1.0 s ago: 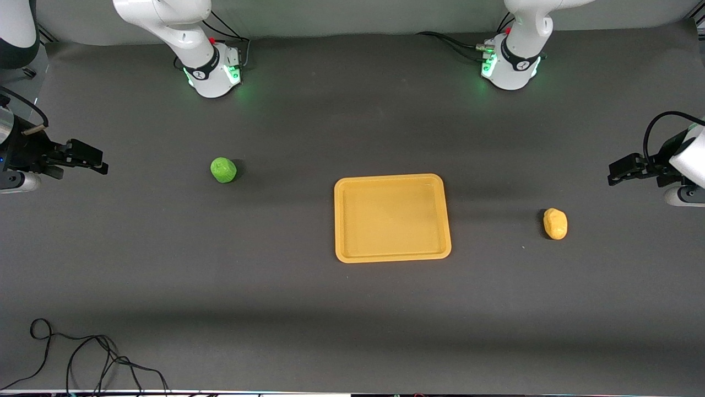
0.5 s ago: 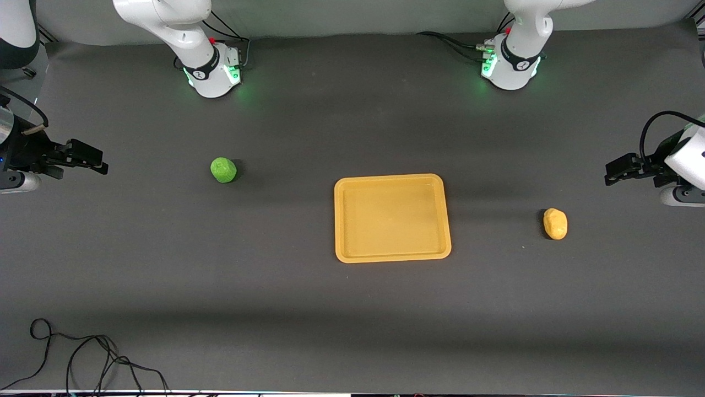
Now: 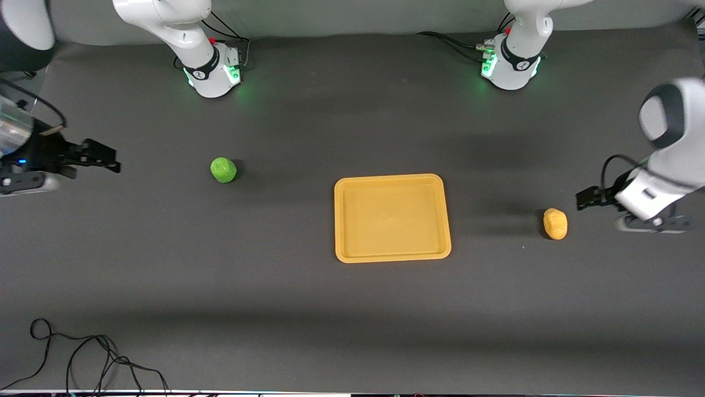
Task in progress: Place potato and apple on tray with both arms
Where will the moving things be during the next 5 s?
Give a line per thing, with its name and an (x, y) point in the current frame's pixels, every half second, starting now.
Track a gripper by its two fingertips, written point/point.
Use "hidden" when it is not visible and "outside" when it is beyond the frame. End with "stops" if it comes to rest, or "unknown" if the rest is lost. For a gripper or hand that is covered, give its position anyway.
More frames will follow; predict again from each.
green apple: (224, 170) (224, 170) (224, 170) (224, 170) (224, 170) (223, 171) (213, 169) (177, 162) (162, 165) (246, 200) (356, 192)
yellow potato: (555, 224) (555, 224) (557, 229) (511, 229) (454, 221) (435, 217) stops
robot's left gripper: (581, 207)/(618, 208) (549, 211)/(579, 213) (553, 217)/(568, 218) (512, 219)/(528, 219) (443, 205)/(458, 204) (428, 205)/(442, 204) (423, 207)/(443, 205) (462, 220)/(495, 215) (570, 226)/(609, 224) (626, 198)/(675, 201) (622, 172)/(674, 175)
robot's right gripper: (76, 174)/(117, 169) (132, 137)/(168, 132) (156, 126)/(190, 122) (187, 157)/(216, 154) (202, 171)/(229, 169) (210, 176)/(234, 174) (211, 176)/(229, 175) (172, 158)/(195, 156) (144, 171)/(171, 168) (237, 210)/(265, 210) (352, 184)/(377, 187)

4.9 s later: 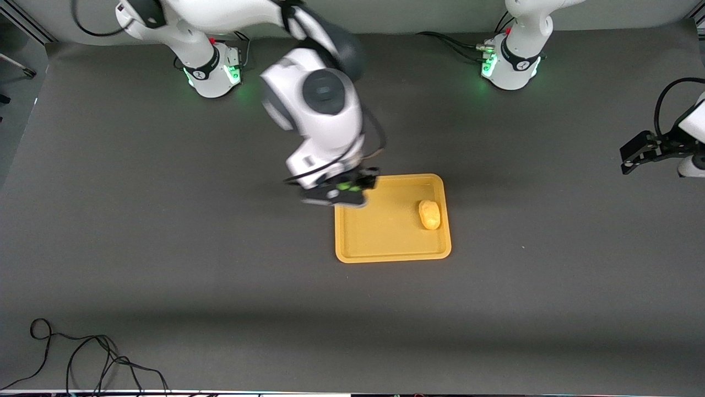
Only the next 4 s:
green apple: (350, 189) (376, 205) (385, 213) stops
robot's left gripper: (626, 171)/(678, 173) (618, 178)/(667, 182) (616, 176)/(664, 180) (618, 175)/(666, 179) (619, 175)/(668, 180) (623, 176)/(673, 180) stops
robot's right gripper: (333, 189)/(359, 192) (373, 202)/(395, 204) (374, 215)/(394, 217) (370, 220)/(397, 222) (355, 198)/(390, 202) (253, 180)/(296, 184) (118, 178)/(161, 178) (61, 181)/(103, 180) (56, 181)/(99, 179)

